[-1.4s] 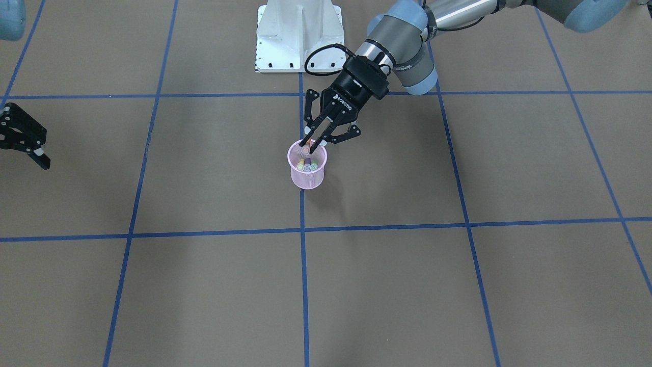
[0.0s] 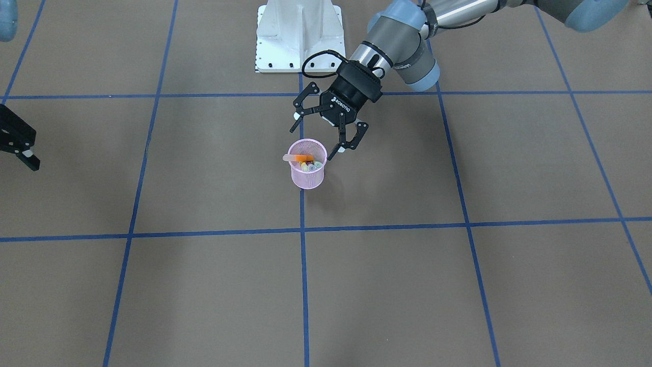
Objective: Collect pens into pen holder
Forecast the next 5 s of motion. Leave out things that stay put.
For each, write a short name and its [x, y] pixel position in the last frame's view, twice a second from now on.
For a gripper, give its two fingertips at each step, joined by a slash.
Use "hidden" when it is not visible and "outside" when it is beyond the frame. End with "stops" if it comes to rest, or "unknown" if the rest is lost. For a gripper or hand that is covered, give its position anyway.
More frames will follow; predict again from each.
robot's left gripper: [328, 159]/[294, 134] [390, 137]/[353, 117] [511, 136]/[470, 119] [621, 134]/[576, 118] outside outside outside stops
robot's right gripper: [36, 168]/outside outside outside outside outside stops

